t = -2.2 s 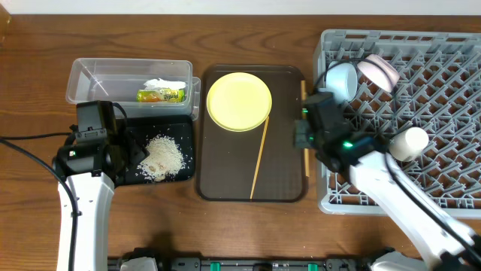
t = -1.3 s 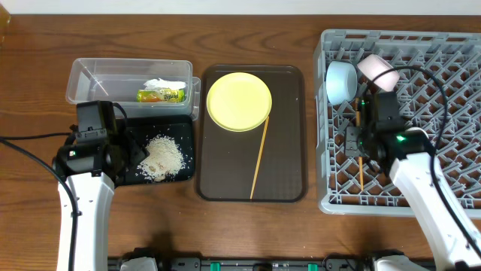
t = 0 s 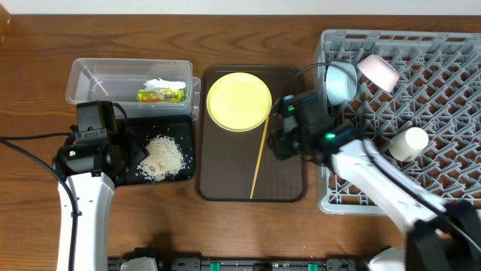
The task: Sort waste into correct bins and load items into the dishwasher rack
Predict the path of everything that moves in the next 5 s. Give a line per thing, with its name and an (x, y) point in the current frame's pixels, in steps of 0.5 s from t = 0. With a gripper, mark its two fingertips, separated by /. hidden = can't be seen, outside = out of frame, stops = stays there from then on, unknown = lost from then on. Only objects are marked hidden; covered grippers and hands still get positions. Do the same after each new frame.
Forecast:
wooden chopstick: (259, 157) (259, 157) (295, 143) (331, 128) (358, 135) (352, 138) (357, 142) stops
yellow plate: (239, 102) (239, 102) (239, 102) (239, 102) (239, 102) (239, 102) (239, 102) (239, 102) (243, 132) (243, 139) (243, 139)
robot's right gripper: (270, 141)/(283, 137) (258, 157)/(267, 155) (286, 152)/(286, 152) (333, 127)/(333, 127) (358, 134)/(358, 134) (342, 112)/(359, 112) (279, 97)/(295, 93) (263, 119)/(275, 117) (279, 112)/(279, 112) (314, 93)/(320, 93) (279, 125)/(288, 122)

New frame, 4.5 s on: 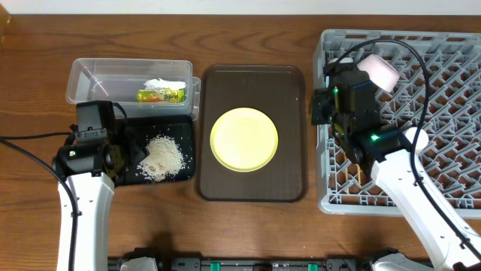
yellow plate: (243, 139) (243, 139) (245, 140) (282, 133) (343, 121) (371, 118) (369, 122) stops
robot's left gripper: (113, 165)/(136, 148) (113, 165)/(136, 148) (113, 165)/(136, 148) (113, 165)/(136, 148) (113, 165)/(136, 148) (115, 165)/(139, 147) (116, 164)/(139, 147) (150, 164)/(177, 159) (148, 167)/(183, 165) (144, 164)/(182, 162) (144, 164)/(182, 162)
robot's right gripper: (314, 93)/(320, 93) (279, 125)/(288, 122) (275, 133)/(275, 133) (317, 94)/(317, 94) (422, 96)/(422, 96) (414, 107)/(414, 107) (380, 105)/(415, 107) (360, 125)/(401, 133) (362, 148)/(401, 158) (358, 162)/(397, 172) (358, 162)/(397, 172)

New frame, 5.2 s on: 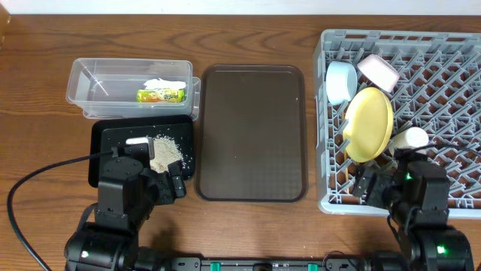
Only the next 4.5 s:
robot's left gripper: (144, 164)/(182, 162) (144, 164)/(182, 162) (144, 165)/(182, 163) (144, 165)/(182, 163) (144, 165)/(182, 163) (144, 165)/(182, 163) (134, 155)/(171, 151) (132, 150)/(172, 150) (137, 154)/(175, 155) (137, 154)/(175, 155)
robot's right gripper: (359, 168)/(398, 178) (372, 162)/(416, 169) (371, 146)/(414, 150) (362, 152)/(404, 155) stops

